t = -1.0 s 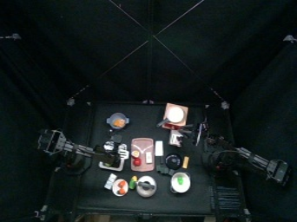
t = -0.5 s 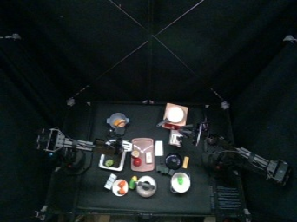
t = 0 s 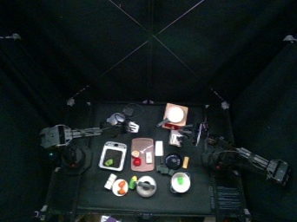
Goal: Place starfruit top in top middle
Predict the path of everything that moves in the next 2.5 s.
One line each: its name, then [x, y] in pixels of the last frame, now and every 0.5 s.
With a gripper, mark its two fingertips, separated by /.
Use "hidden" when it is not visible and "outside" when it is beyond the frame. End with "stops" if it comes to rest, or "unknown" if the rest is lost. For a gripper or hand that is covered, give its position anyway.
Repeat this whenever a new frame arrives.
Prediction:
robot's left gripper: [130, 122]/[138, 125] [141, 113]/[148, 117] [144, 113]/[152, 117] [149, 116]/[156, 120] [150, 118]/[157, 122] [150, 118]/[158, 122]

